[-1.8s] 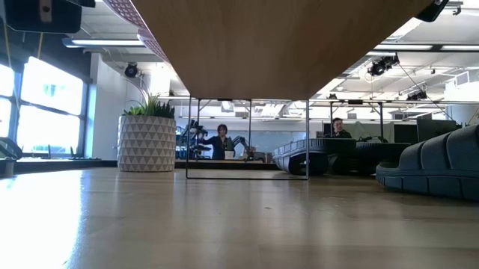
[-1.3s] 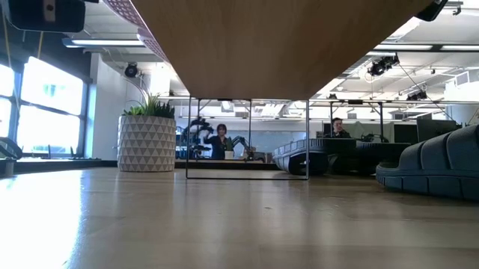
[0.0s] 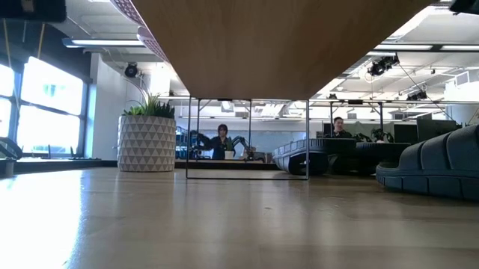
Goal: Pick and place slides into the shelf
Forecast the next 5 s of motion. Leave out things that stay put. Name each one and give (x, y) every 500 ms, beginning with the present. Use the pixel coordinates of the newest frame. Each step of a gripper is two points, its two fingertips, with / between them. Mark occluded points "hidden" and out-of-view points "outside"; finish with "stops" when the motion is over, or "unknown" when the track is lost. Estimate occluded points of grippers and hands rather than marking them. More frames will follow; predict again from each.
black slide sandal: (443, 164) (443, 164) (443, 164) (444, 159) (450, 130) (457, 97) hidden hidden hidden hidden hidden

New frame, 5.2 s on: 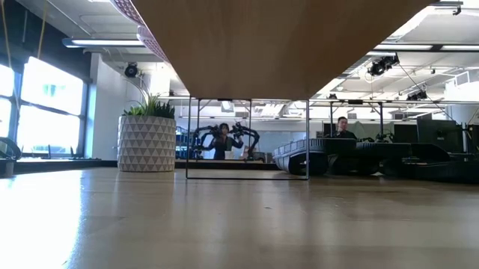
black slide sandal: hidden hidden hidden hidden hidden hidden hidden hidden (468, 146) (471, 113) (430, 117)

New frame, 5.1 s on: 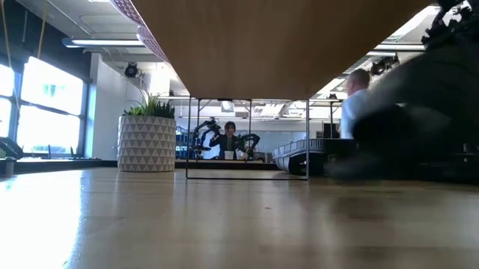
black slide sandal: (419, 120) (391, 122) (354, 114) (272, 91) (239, 84) (239, 134) stops
right gripper: (427, 61)/(440, 67) (442, 74)/(453, 80) outside outside outside outside outside outside outside outside outside

